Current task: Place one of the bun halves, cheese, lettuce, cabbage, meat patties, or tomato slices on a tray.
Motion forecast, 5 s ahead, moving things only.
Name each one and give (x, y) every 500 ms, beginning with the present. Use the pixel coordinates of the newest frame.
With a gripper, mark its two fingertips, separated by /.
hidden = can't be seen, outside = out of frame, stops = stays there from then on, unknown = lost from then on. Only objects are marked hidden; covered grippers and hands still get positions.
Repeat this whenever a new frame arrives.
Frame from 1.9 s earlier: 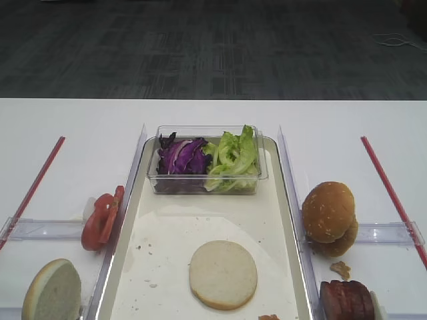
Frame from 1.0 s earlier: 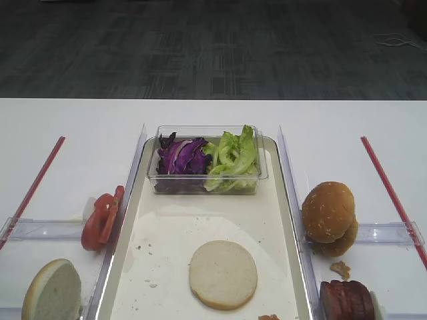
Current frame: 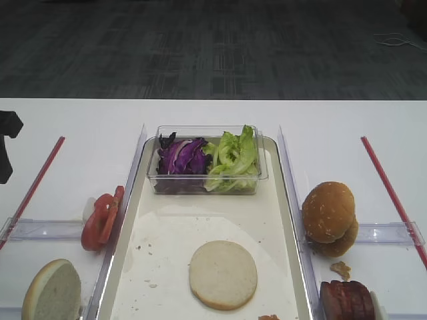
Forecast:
robot's left gripper: outside outside/(16, 167) outside/(23, 159) (13, 162)/(42, 161) (53, 171)/(81, 170) (104, 169)/(132, 168) (113, 180)/(139, 179) (110, 177)/(136, 177) (114, 200)/(138, 201) (113, 208)/(134, 210) (109, 209)/(120, 210)

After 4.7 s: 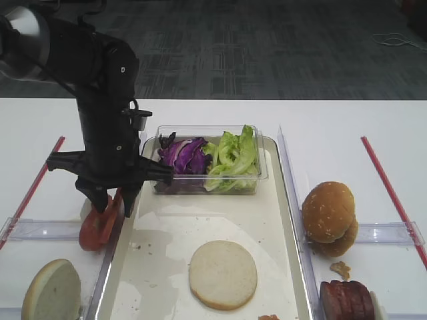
red tomato slice: (111, 215) (110, 215) (109, 215) (108, 212) (109, 203) (110, 195) (113, 193) (117, 193) (125, 193) (111, 205) (142, 210)
robot's left gripper: (107, 208)/(127, 211) (111, 210)/(117, 210) (113, 211)/(114, 211) (112, 212)/(113, 212) (111, 204)/(111, 204) (110, 191)/(110, 191) (111, 185)/(111, 185) (117, 188)/(117, 188) (125, 188)/(125, 188) (108, 202)/(109, 202) (152, 201)/(153, 201)

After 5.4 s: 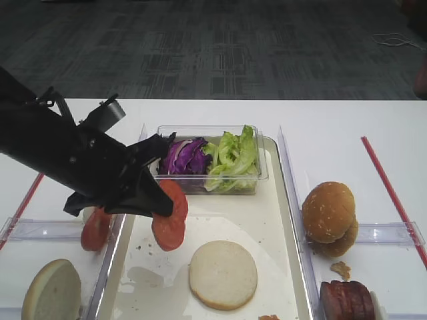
red tomato slice: (169, 215) (202, 231) (221, 241) (238, 248) (238, 257) (237, 259) (236, 260) stops
robot's left gripper: (168, 211)/(169, 211) (201, 227)/(201, 227) (219, 238)/(220, 238) (238, 245)/(238, 245) (239, 245)/(239, 245) (237, 260)/(237, 259) (235, 257)/(235, 257) (235, 257)/(235, 257) (234, 257)/(235, 257) (232, 259)/(237, 257) (222, 264)/(240, 259)

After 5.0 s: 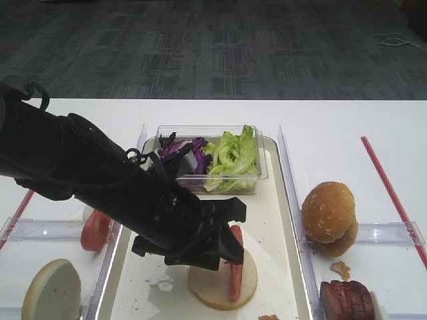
red tomato slice: (236, 263) (231, 262) (218, 267) (210, 269) stops
robot's left gripper: (223, 264)/(240, 259) (208, 265)/(228, 260) (200, 267)/(220, 263) (191, 252)/(212, 252) (182, 220)/(203, 222) (141, 212)/(162, 218) (115, 198)/(136, 200) (86, 186)/(107, 188) (34, 174)/(56, 175) (1, 171)/(29, 172) outside/(28, 177)

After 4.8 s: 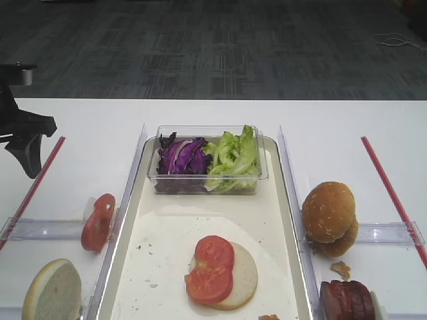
robot's left gripper: outside/(29, 172) outside/(16, 184) outside outside outside outside outside outside outside stops

